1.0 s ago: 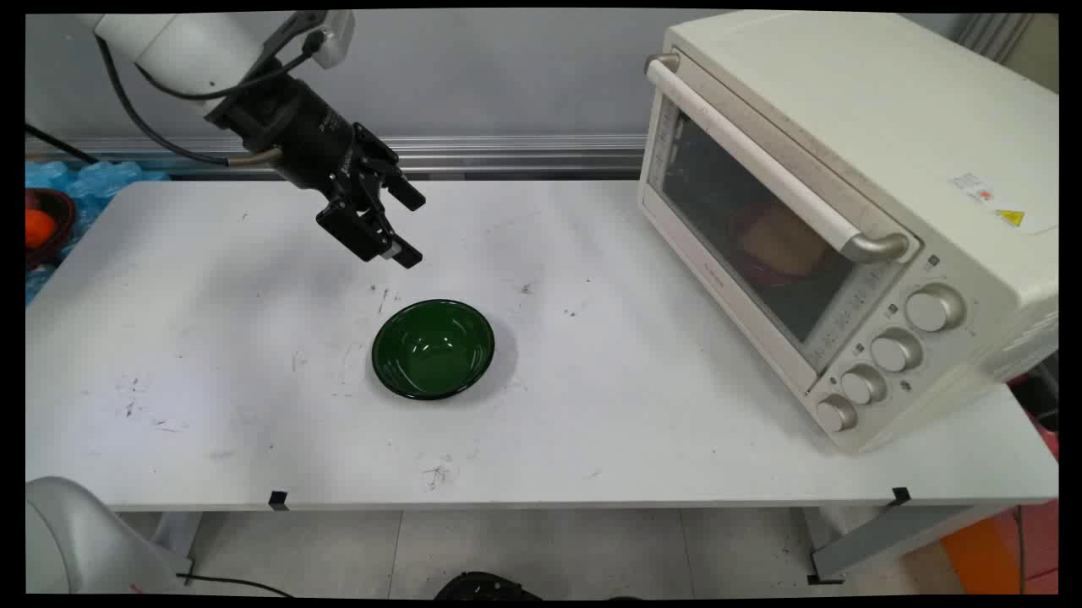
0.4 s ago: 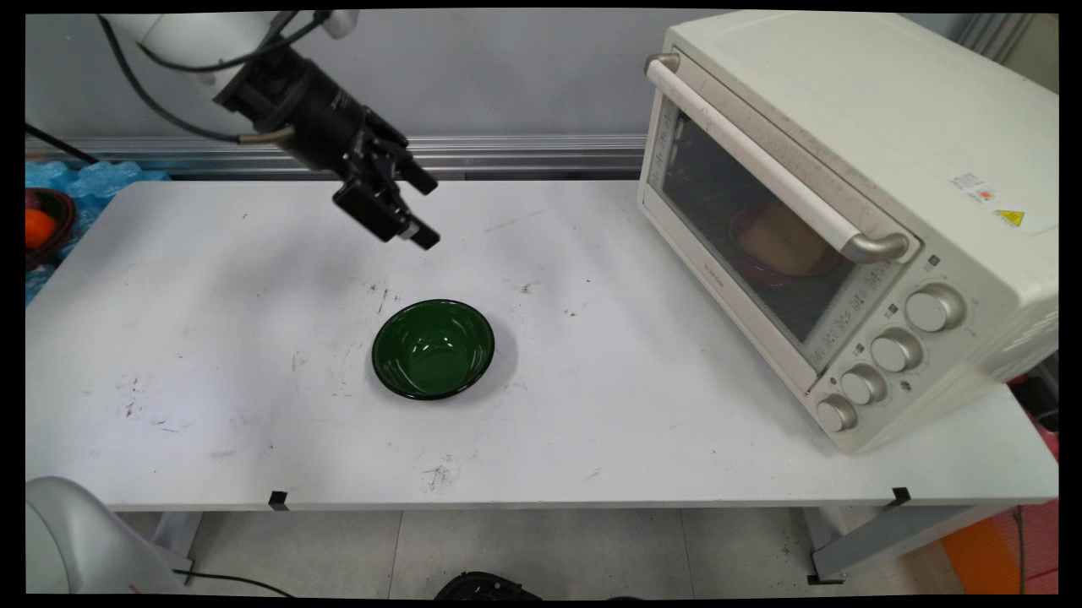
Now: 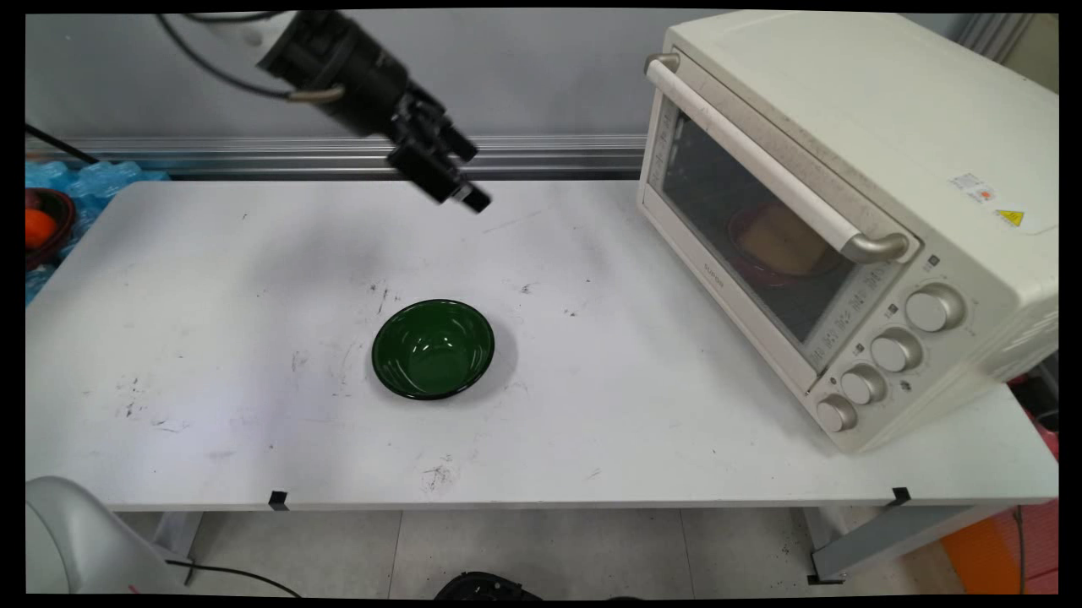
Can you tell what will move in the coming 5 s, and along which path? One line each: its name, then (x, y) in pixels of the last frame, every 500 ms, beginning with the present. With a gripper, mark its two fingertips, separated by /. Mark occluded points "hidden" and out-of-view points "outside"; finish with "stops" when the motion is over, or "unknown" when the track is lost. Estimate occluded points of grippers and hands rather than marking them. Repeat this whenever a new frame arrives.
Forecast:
oven door with glass window and handle: (751, 215) (751, 215) (751, 215) (751, 215) (751, 215) (750, 215) (749, 215) (747, 216) (739, 221) (724, 230) (712, 241)
black two-finger gripper: (485, 204)/(472, 154) (565, 150)/(539, 104) (651, 115)/(615, 71) (709, 103)/(679, 67) (731, 102)/(702, 72) (732, 100)/(707, 76) (730, 109)/(707, 86) (728, 119)/(706, 96) (713, 135)/(693, 113) (685, 162)/(666, 138) (663, 184)/(647, 161)

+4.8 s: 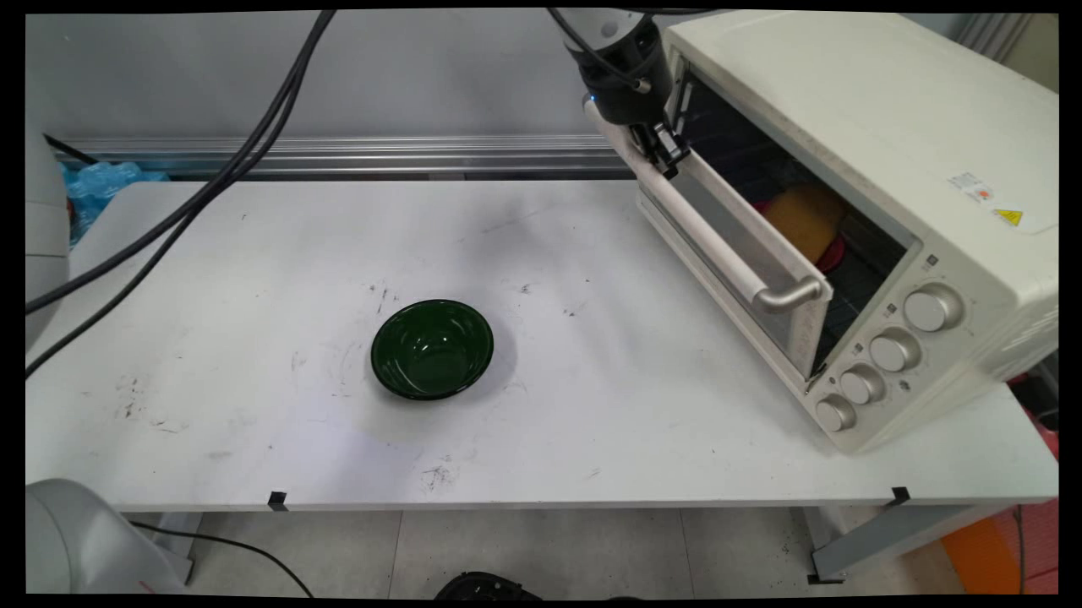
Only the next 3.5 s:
oven door with glass window and handle: (717, 236) (704, 247) (693, 260) (682, 274) (674, 284) (666, 293) (658, 298) (651, 304)
black two-finger gripper: (671, 176)/(654, 152) (651, 198)/(636, 174) (634, 223)/(619, 199) (618, 246)/(604, 222) (602, 265)/(588, 241) (586, 282)/(572, 259) (572, 288)/(560, 265) (560, 294)/(548, 270)

